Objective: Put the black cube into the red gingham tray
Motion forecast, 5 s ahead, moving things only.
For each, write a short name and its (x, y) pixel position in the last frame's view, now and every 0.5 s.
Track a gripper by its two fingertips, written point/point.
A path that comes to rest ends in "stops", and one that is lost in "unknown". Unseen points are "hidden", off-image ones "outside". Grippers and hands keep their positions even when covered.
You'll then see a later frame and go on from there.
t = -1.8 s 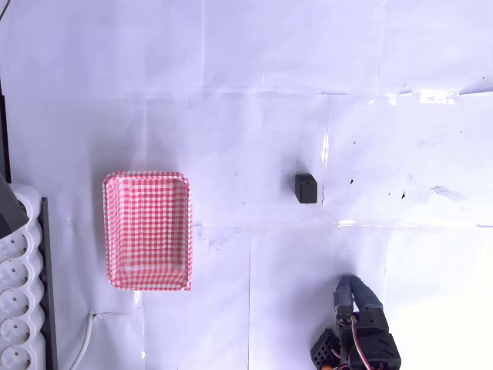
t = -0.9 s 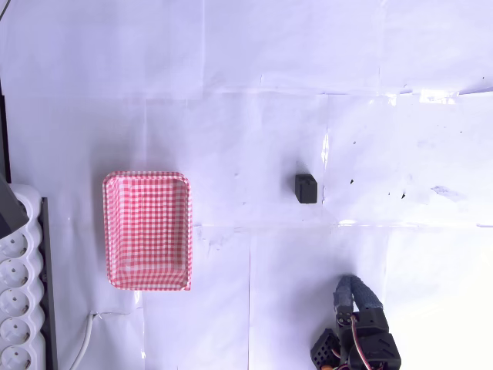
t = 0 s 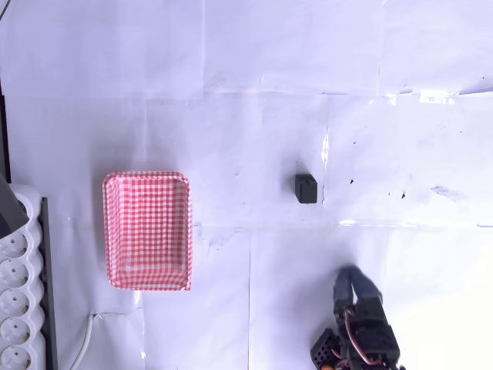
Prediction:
black cube: (306, 189) (306, 189) (306, 189) (306, 189) (306, 189) (306, 189) (308, 187) (312, 183) (291, 188) (234, 207) (177, 225)
robot gripper: (344, 268)/(353, 267) (317, 253)/(344, 243) (290, 238)/(336, 220) (273, 222)/(329, 199) (270, 204)/(327, 182) (269, 189)/(324, 169) (279, 182)/(323, 169) (289, 174)/(323, 167) (274, 179)/(301, 174) (220, 203)/(245, 193) (166, 226)/(189, 213)

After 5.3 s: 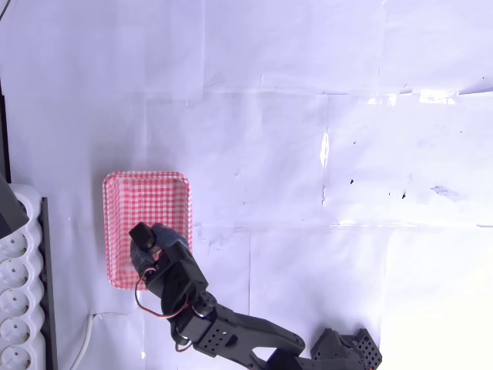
black cube: (143, 237) (150, 209) (152, 203) stops
robot gripper: (134, 240)/(156, 225) (124, 258)/(161, 226) (197, 266)/(225, 242) (289, 272)/(305, 262) (347, 276)/(355, 276) stops

